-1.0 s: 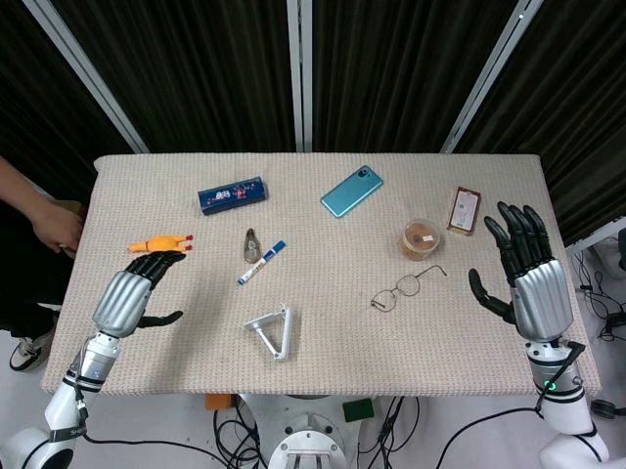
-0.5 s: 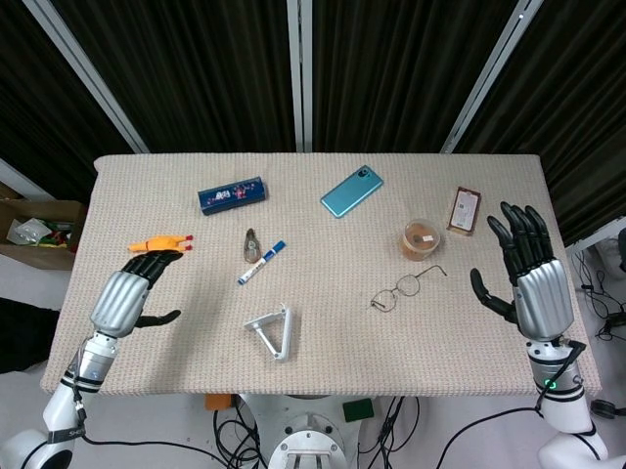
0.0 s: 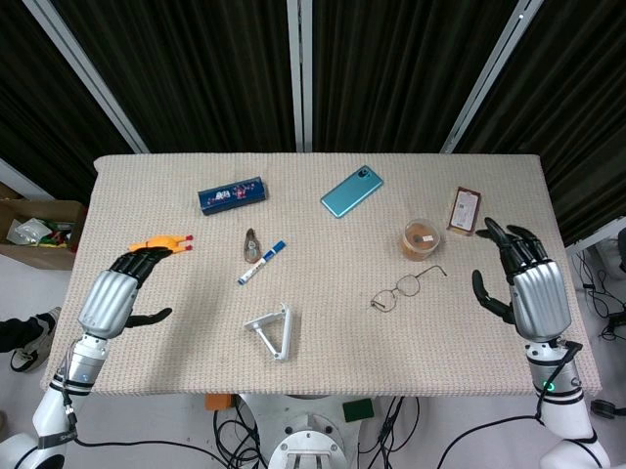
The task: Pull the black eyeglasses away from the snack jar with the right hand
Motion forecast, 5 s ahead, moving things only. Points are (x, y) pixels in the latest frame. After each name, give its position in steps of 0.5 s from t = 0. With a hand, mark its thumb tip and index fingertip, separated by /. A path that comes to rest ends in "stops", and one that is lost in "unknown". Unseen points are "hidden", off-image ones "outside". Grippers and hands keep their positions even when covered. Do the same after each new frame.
left robot hand: (171, 310)/(172, 251) (139, 326)/(134, 266) (113, 331)/(103, 272) (103, 330)/(91, 272) (104, 330)/(92, 272) (102, 330)/(90, 272) (103, 330)/(92, 271) stops
right robot hand: (476, 271)/(486, 219) (496, 288)/(492, 243) (483, 292)/(469, 254) (451, 294)/(432, 260) (433, 304)/(411, 272) (420, 310)/(399, 280) (417, 304)/(394, 272) (413, 308)/(385, 268) (389, 338)/(358, 303) (393, 324)/(365, 290) (407, 312)/(384, 279)

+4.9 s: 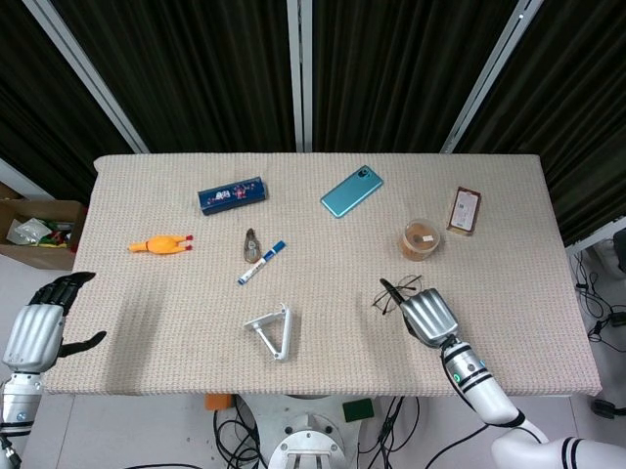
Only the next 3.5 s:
left robot hand: (106, 332)/(95, 274) (108, 333)/(97, 275) (109, 333)/(99, 275) (109, 333)/(99, 275) (109, 333)/(98, 275) (109, 333)/(98, 274) (105, 337)/(93, 278) (99, 344)/(84, 285)
right robot hand: (405, 313)/(381, 279) (416, 310)/(394, 278) (424, 316)/(404, 284) (424, 318)/(403, 286) (422, 320)/(400, 287) (428, 317)/(407, 284) (462, 325)/(460, 282) (507, 340)/(533, 282)

